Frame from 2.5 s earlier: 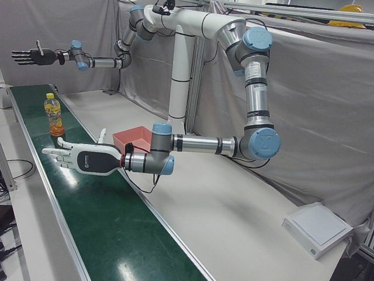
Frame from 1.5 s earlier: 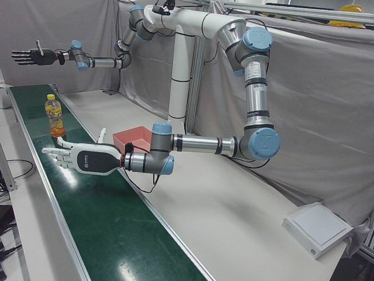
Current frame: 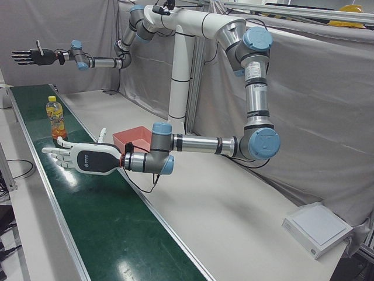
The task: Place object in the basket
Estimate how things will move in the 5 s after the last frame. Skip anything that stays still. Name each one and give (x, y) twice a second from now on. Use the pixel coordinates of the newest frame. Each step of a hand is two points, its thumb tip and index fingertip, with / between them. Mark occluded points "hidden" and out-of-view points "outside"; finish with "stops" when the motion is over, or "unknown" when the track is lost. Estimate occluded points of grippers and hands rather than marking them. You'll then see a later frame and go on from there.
orange drink bottle with yellow cap: (56, 119) (56, 120) (57, 121) (57, 121) (57, 122) (58, 123) (58, 123) (59, 124) stops
right robot hand: (105, 128)/(58, 138) (105, 125)/(59, 133) (101, 123)/(55, 132) (98, 121)/(53, 131) (96, 120)/(52, 130) (94, 119)/(51, 128) (92, 118)/(49, 127) (89, 117)/(46, 126) (86, 116)/(44, 124) (83, 114)/(42, 122) (81, 113)/(41, 120)

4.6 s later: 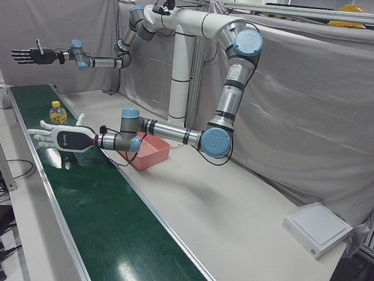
orange drink bottle with yellow cap: (60, 126) (60, 126) (61, 127) (63, 124) (66, 121) (78, 114) (93, 108) (111, 109) (117, 109) (123, 116) (131, 130)
right robot hand: (83, 114)/(41, 122) (81, 112)/(40, 120) (79, 111)/(39, 118) (77, 111)/(47, 115) (76, 110)/(54, 112) (86, 104)/(68, 104) (101, 98)/(84, 99) (117, 100)/(102, 100) (125, 100)/(108, 100) (129, 98)/(109, 100) (133, 95)/(108, 100)

